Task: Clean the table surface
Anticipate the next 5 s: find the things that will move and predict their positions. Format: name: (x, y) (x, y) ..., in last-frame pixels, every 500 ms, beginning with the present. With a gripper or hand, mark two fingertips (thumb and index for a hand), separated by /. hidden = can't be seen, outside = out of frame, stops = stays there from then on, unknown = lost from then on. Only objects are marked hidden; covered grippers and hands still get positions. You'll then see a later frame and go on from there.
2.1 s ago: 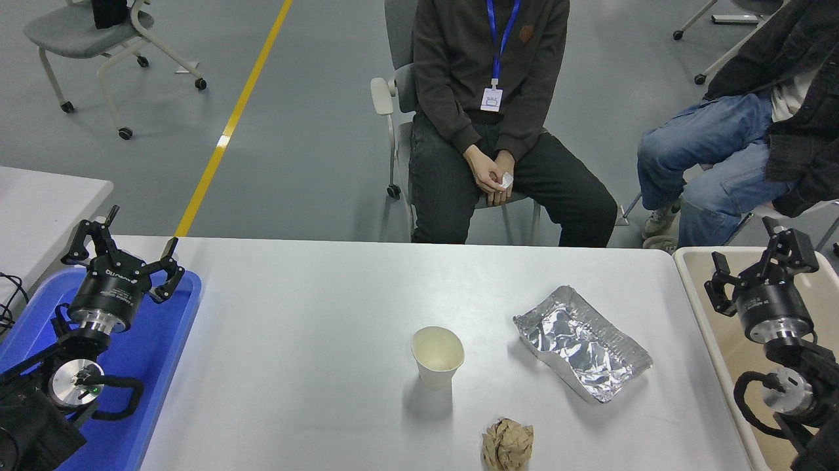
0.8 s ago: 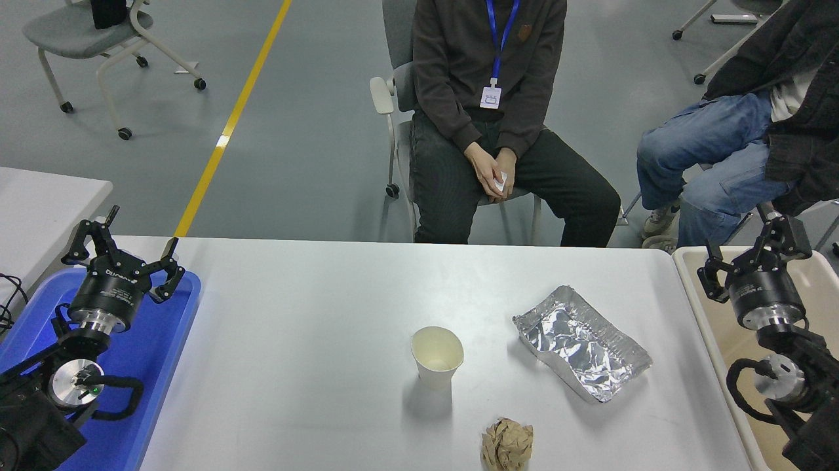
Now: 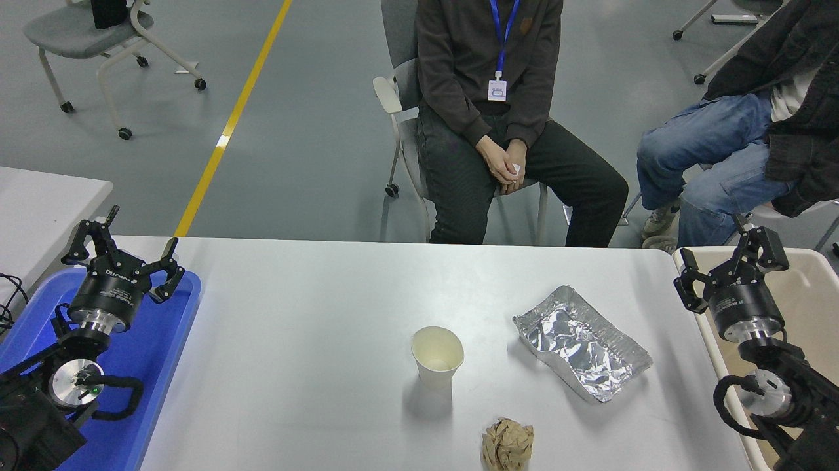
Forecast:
right gripper: (684, 250)/(737, 216) (682, 243)/(730, 202) (650, 239)/(682, 190) (591, 248)/(595, 200) (524, 267)/(507, 237) (458, 295)/(449, 289) (421, 334)/(417, 327) (422, 343)/(418, 334) (432, 351)/(426, 342) (441, 355)/(435, 345) (453, 349)/(447, 339)
left hand: (513, 169)/(513, 179) (505, 175)/(505, 187) (499, 179)/(499, 191) (499, 178)/(499, 188) (499, 175)/(499, 185) (498, 174)/(499, 184) (498, 174)/(499, 184) (498, 174)/(499, 184) (498, 174)/(499, 184) (496, 176)/(495, 186) (493, 179)/(488, 189)
right hand: (515, 169)/(511, 183) (507, 175)/(503, 190) (500, 179)/(497, 194) (500, 178)/(496, 194) (500, 175)/(496, 191) (499, 174)/(496, 190) (499, 174)/(496, 190) (499, 174)/(496, 190) (499, 174)/(496, 190) (504, 168)/(504, 183) (514, 157)/(520, 170)

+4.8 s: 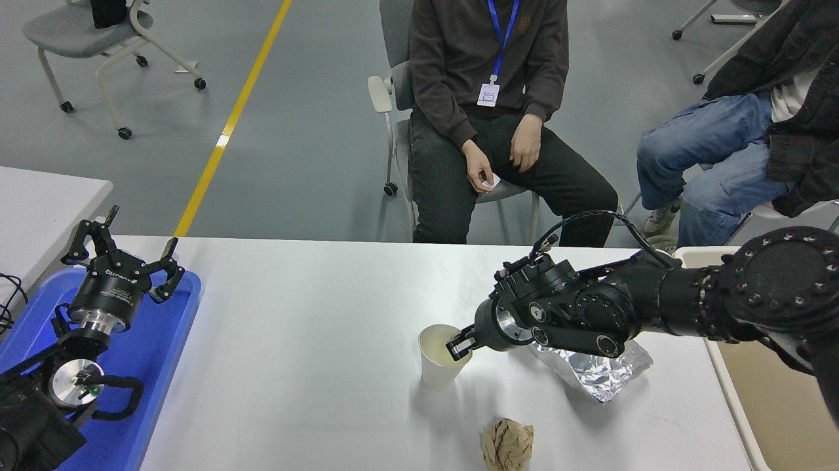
white paper cup: (443, 355) (441, 333) (453, 303) (479, 267) (516, 242) (619, 237) (715, 247) (776, 273) (805, 300) (819, 316) (815, 330)
right gripper: (454, 356)/(448, 347) (451, 334)/(445, 323) (464, 301)/(457, 291) (494, 263)/(486, 253) (536, 238)/(526, 229) (644, 235)/(634, 230) (745, 246)/(734, 243) (806, 274)/(796, 273) (832, 302)/(827, 298) outside (834, 337)/(827, 331)
right hand: (514, 157)/(520, 170) outside outside outside outside outside (510, 35)/(509, 44) (511, 112)/(513, 122) (510, 161)/(514, 172) stops

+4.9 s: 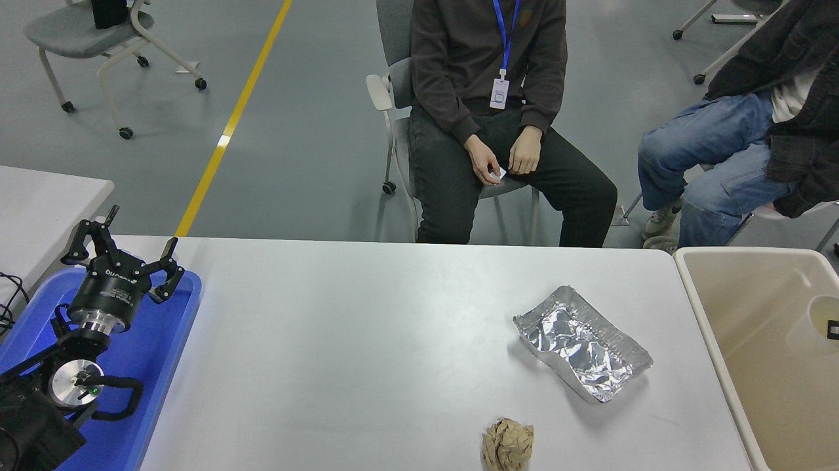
right gripper: (834, 335)/(827, 328) (832, 347)/(827, 340) (830, 351)/(825, 343) (816, 337)/(808, 325) (813, 312)/(809, 302) outside outside (813, 284)/(826, 247) (752, 247)/(806, 207) (689, 240)/(749, 208) (668, 237)/(727, 205)
left hand: (499, 170)/(498, 182) (499, 170)/(498, 182) (499, 171)/(496, 184) (499, 169)/(499, 181) (499, 170)/(496, 182) (501, 170)/(497, 181) (501, 169)/(498, 181) (501, 170)/(498, 181) (500, 176)/(495, 186) (497, 189)/(492, 198) (497, 192)/(491, 199)
right hand: (510, 162)/(514, 173) (510, 162)/(514, 173) (502, 169)/(506, 179) (507, 169)/(511, 180) (506, 170)/(508, 179) (512, 171)/(515, 179) (513, 171)/(515, 179) (514, 173)/(517, 181) (513, 180)/(516, 189) (507, 192)/(510, 201) (510, 195)/(514, 203)

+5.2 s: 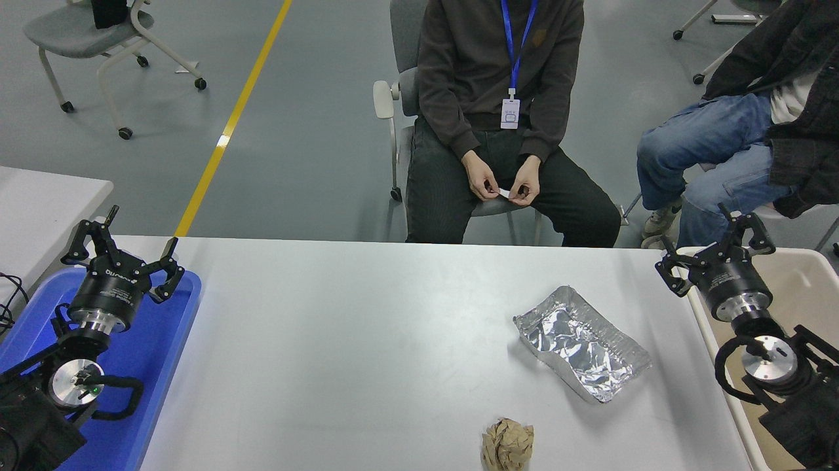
right gripper: (663, 237)/(721, 204) (663, 237)/(721, 204) (645, 247)/(692, 205) (627, 265)/(650, 217) (631, 272)/(628, 226) (637, 281)/(611, 256) (622, 281)/(608, 274) (617, 316)/(606, 306) (597, 326)/(586, 315) (592, 338)/(582, 323) (595, 353)/(586, 335)
left hand: (498, 190)/(492, 198) (501, 174)/(495, 183) (500, 159)/(497, 170) (499, 155)/(496, 166) (501, 161)/(497, 171) (498, 178)/(494, 187) (502, 184)/(498, 196) stops
right hand: (511, 194)/(515, 201) (509, 175)/(513, 186) (513, 163)/(517, 173) (514, 159)/(518, 168) (511, 164)/(514, 174) (511, 180)/(514, 192) (527, 191)/(532, 199) outside outside outside outside

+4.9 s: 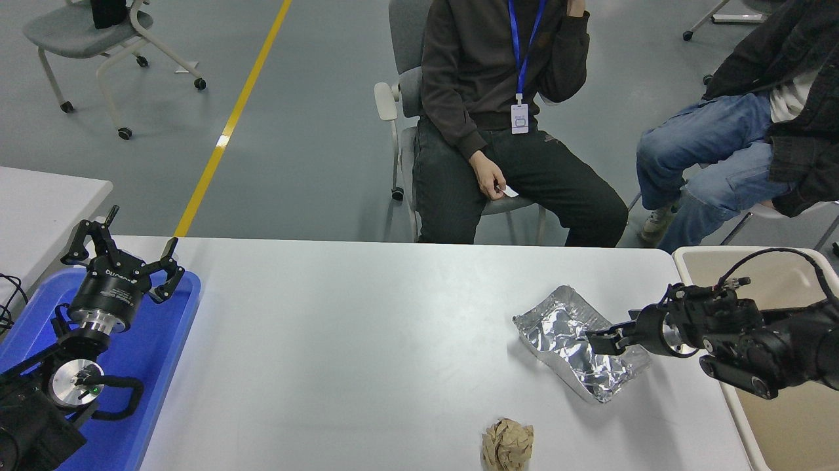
silver foil bag: (581, 344) (581, 344) (579, 344) (578, 328) (578, 313) (602, 294) (647, 282) (708, 282) (775, 286) (812, 303) (805, 323)
right gripper: (595, 351)/(586, 334) (595, 362)/(586, 343) (599, 356)/(591, 345) (606, 337)/(601, 328) (608, 320)/(602, 311) (634, 303)/(626, 295) (680, 293)/(672, 286) (742, 295)/(734, 289) outside outside (823, 364)/(818, 355)
left hand: (505, 186)/(499, 196) (505, 186)/(499, 196) (503, 183)/(499, 195) (505, 184)/(498, 195) (504, 184)/(498, 195) (503, 184)/(498, 195) (505, 183)/(500, 194) (513, 175)/(508, 185) (518, 168)/(513, 179) (518, 168)/(513, 180) (512, 176)/(507, 188)
right hand: outside outside (511, 170)/(516, 183) (519, 189)/(519, 201) (516, 187)/(518, 197) (515, 187)/(519, 196) (521, 189)/(523, 198) (529, 180)/(530, 190) (533, 173)/(535, 182) (531, 172)/(533, 182) (523, 179)/(525, 190)

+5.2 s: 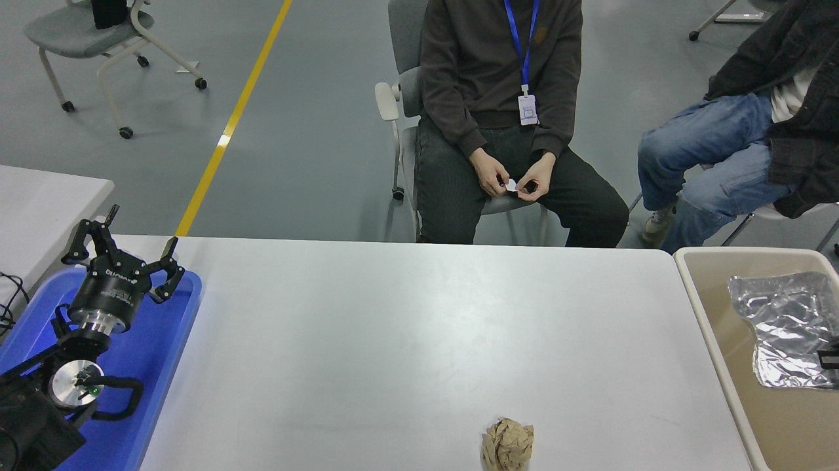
silver foil bag: (794, 330) (785, 336) (765, 358) (745, 385) hidden hidden hidden hidden hidden hidden hidden
right gripper: (823, 364)/(818, 355) (810, 371)/(804, 360) (806, 373)/(802, 355) (805, 374)/(802, 348) (796, 369)/(792, 351) (798, 348)/(796, 331) (787, 298)/(795, 285) (756, 267)/(772, 249) (681, 282)/(703, 232) (619, 267)/(654, 217) (613, 259)/(655, 215)
left hand: (507, 181)/(502, 192) (499, 188)/(493, 199) (506, 181)/(500, 192) (517, 171)/(511, 183) (522, 165)/(518, 177) stops
right hand: (519, 184)/(520, 195) (508, 192)/(508, 205) (521, 186)/(523, 197) (539, 177)/(543, 186) outside outside outside outside outside outside outside

